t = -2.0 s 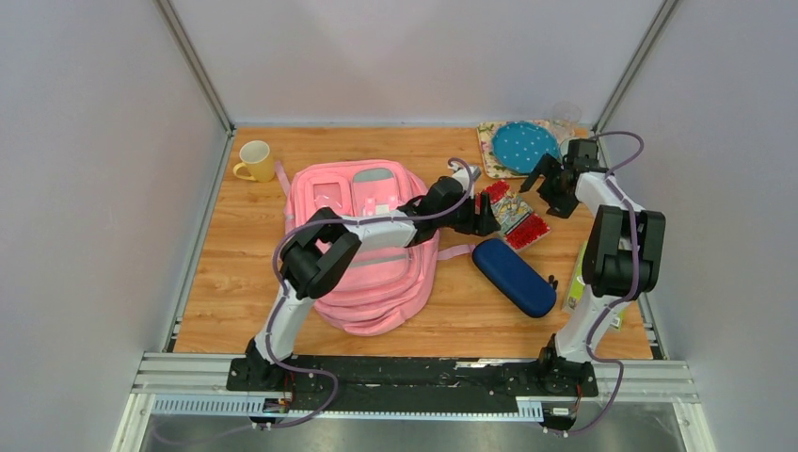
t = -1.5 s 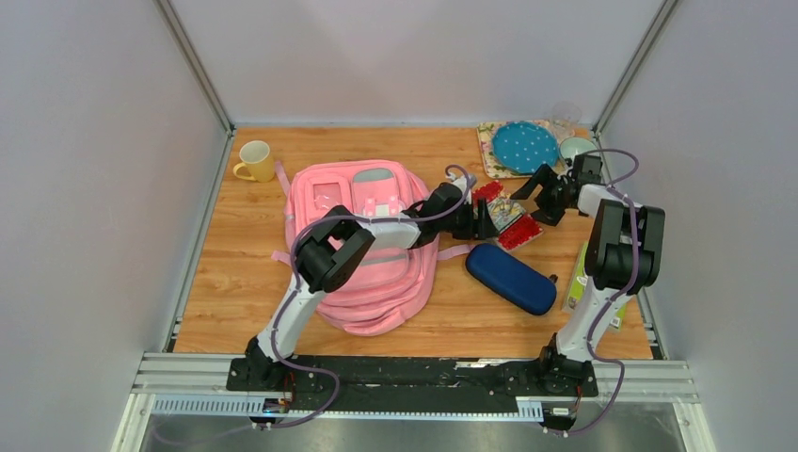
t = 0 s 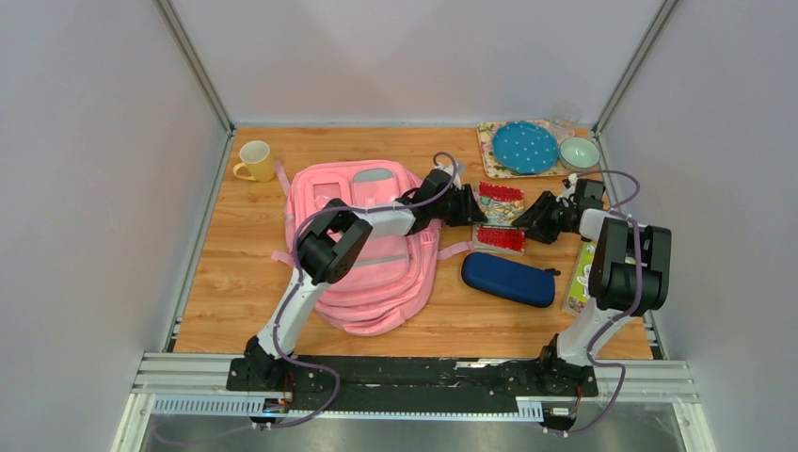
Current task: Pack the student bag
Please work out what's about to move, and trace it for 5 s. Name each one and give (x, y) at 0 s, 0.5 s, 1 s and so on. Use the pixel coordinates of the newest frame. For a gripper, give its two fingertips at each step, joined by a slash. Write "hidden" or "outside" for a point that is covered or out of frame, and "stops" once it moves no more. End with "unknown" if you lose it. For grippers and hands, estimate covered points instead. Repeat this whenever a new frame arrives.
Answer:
red illustrated book: (500, 218) (499, 217) (500, 213) (494, 213) (488, 212) (483, 227) (466, 244) (448, 261) (427, 261) (400, 253) (382, 246)
robot's left gripper: (480, 222)/(489, 221) (486, 215)/(486, 215) (499, 206)/(499, 206) (474, 208)/(474, 208) (466, 207)/(466, 207) (440, 227)/(446, 230) (426, 227)/(436, 236) (432, 232)/(438, 245) (433, 239)/(434, 242) (373, 236)/(376, 236) (367, 235)/(369, 234)
robot's right gripper: (512, 221)/(522, 230) (505, 225)/(517, 238) (517, 210)/(533, 228) (515, 209)/(529, 223) (491, 221)/(504, 231) (478, 237)/(479, 238) (465, 254)/(466, 254) (449, 271)/(449, 269) (442, 266)/(444, 263) (448, 271)/(465, 275) (414, 271)/(429, 278)

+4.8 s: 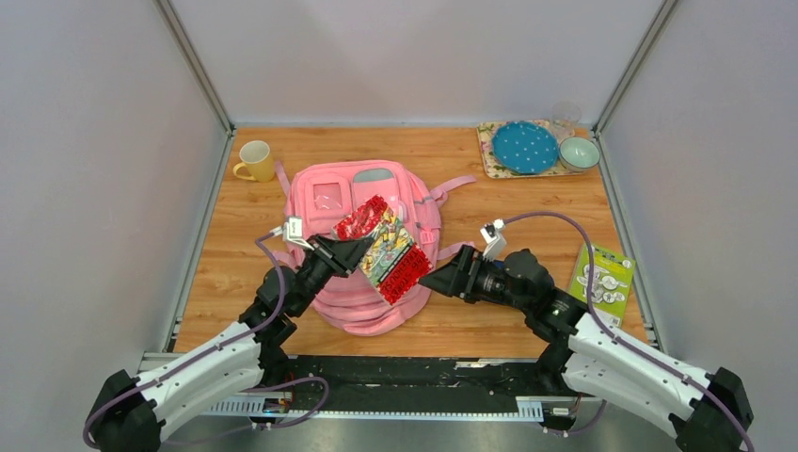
red illustrated book: (383, 248) (382, 244) (393, 242) (453, 235) (483, 247) (478, 253) (474, 255) (475, 260) (472, 269) (450, 267) (413, 254)
robot's left gripper: (368, 237)/(371, 236) (368, 233)/(368, 232) (366, 236)/(366, 235) (367, 242)/(388, 257) (365, 291)/(381, 314) (363, 294)/(380, 317) (362, 301)/(375, 317) (370, 308)/(370, 308) (388, 243)/(388, 243) stops
robot's right gripper: (420, 278)/(436, 283) (402, 263)/(414, 270) (395, 267)/(397, 268) (459, 257)/(461, 258) (483, 271)/(487, 273) (475, 276)/(478, 278) (473, 277)/(477, 279) (473, 278)/(477, 280) (481, 292)/(483, 294) (444, 297)/(447, 299) (398, 266)/(399, 269)

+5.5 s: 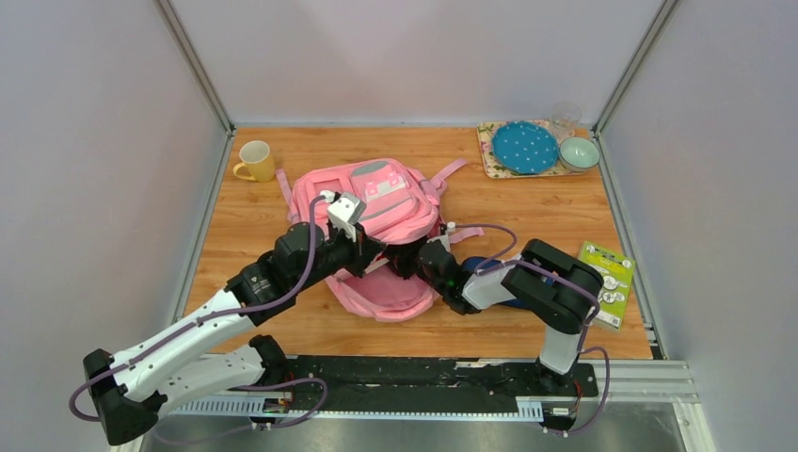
pink backpack: (367, 236) (367, 238) (365, 237) (363, 236) (371, 245) (399, 260) (384, 254) (368, 248) (358, 245) stops
robot's left gripper: (385, 244)/(385, 244) (385, 250)/(385, 250) (384, 252)/(384, 252) (380, 254)/(380, 254) (370, 256)/(370, 256) (367, 278)/(367, 278) (363, 286)/(363, 286) (360, 287)/(360, 287) (360, 289)/(365, 292) (368, 254)/(388, 269) (402, 257)/(420, 273)
robot's right gripper: (376, 244)/(378, 248) (378, 246)/(387, 263) (371, 260)/(371, 260) (372, 249)/(376, 254) (385, 253)/(394, 259) (442, 292)/(459, 298) (466, 284)/(491, 295) (430, 248)/(453, 261) (428, 212)/(453, 222) (584, 230)/(607, 262) (609, 268)/(630, 302)

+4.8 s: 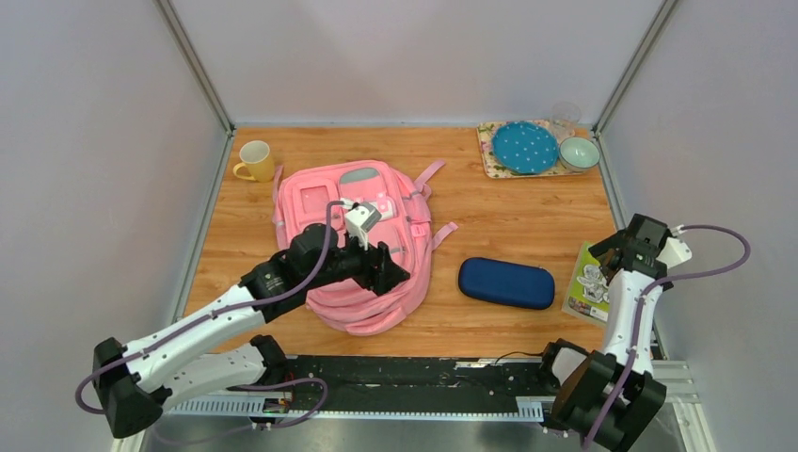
green book: (600, 285) (597, 283) (592, 279) (575, 270) (552, 253) (551, 253) (551, 253) (551, 249) (552, 249) (541, 230) (525, 203)
dark blue pencil case: (506, 283) (506, 283) (506, 283) (490, 279) (475, 276) (475, 276) (475, 276) (474, 272) (474, 273) (475, 276) (476, 279)
robot's left gripper: (390, 259)/(409, 274) (408, 257)/(425, 273) (434, 244)/(452, 260) (462, 231)/(480, 245) (505, 217)/(522, 224) (512, 241)/(528, 240) (527, 247)/(535, 245) (533, 241)/(539, 239) (538, 239)/(538, 239) (552, 239)/(552, 239) (510, 191)/(510, 191)
robot's right gripper: (602, 258)/(623, 292) (615, 274)/(632, 309) (608, 268)/(625, 302) (586, 256)/(602, 286) (562, 239)/(577, 265) (561, 239)/(576, 264) (560, 237)/(575, 262) (561, 238)/(575, 260) (560, 235)/(574, 257) (603, 200)/(629, 230) (576, 187)/(599, 210)

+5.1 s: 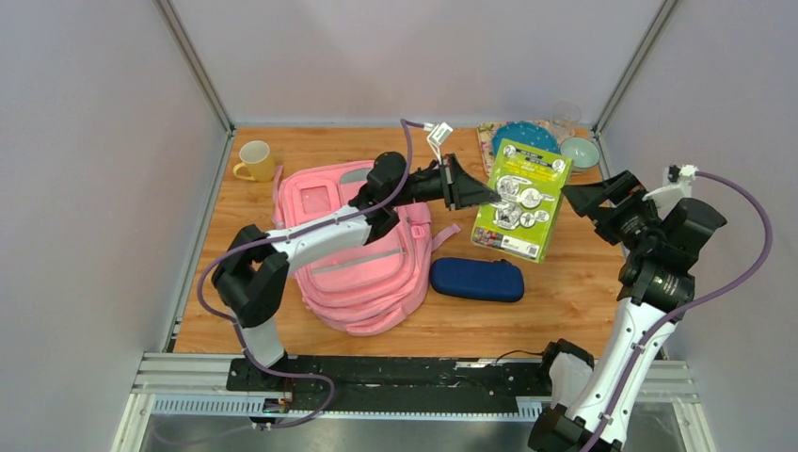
green book: (522, 200) (500, 223) (486, 235) (434, 269) (415, 272) (420, 278) (409, 268) (395, 255) (390, 246) (392, 240) (403, 236)
robot's left gripper: (502, 196)/(502, 196) (480, 216)/(480, 216) (437, 224)/(447, 237) (405, 239)/(419, 253) (389, 244)/(403, 257) (389, 247)/(402, 261) (410, 266)/(412, 274) (388, 248)/(393, 251) (370, 230)/(375, 228) (381, 233)/(383, 230) (380, 233)/(382, 230)
robot's right gripper: (565, 187)/(586, 206) (518, 203)/(533, 210) (490, 222)/(493, 224) (432, 256)/(434, 256) (416, 260)/(418, 260) (421, 267)/(421, 265) (417, 271)/(417, 269) (428, 246)/(445, 242) (431, 277)/(448, 283) (416, 254)/(426, 263) (408, 261)/(409, 262)

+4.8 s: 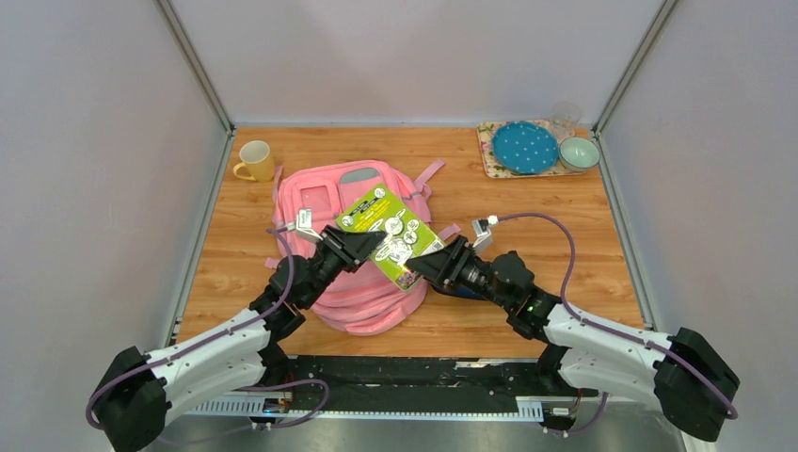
green book: (393, 237) (431, 233) (490, 239) (503, 243) (502, 247) (499, 251) (474, 256) (442, 262) (409, 261) (382, 247) (373, 239)
dark blue pencil case: (476, 280) (476, 280) (476, 280) (476, 280) (476, 280) (476, 280) (480, 277) (484, 272) (490, 270) stops
robot's left gripper: (381, 233)/(383, 231) (369, 233)/(389, 235) (355, 275)/(376, 292) (363, 300)/(379, 324) (362, 305)/(371, 317) (366, 306)/(366, 306) (382, 238)/(382, 238) (383, 240)/(383, 240) stops
robot's right gripper: (407, 260)/(413, 266) (432, 259)/(434, 261) (496, 269)/(500, 272) (511, 273)/(515, 275) (506, 274)/(510, 277) (504, 276)/(508, 279) (499, 290)/(501, 292) (450, 296)/(452, 300) (418, 275)/(419, 279) (380, 248)/(380, 252) (382, 240)/(382, 244)

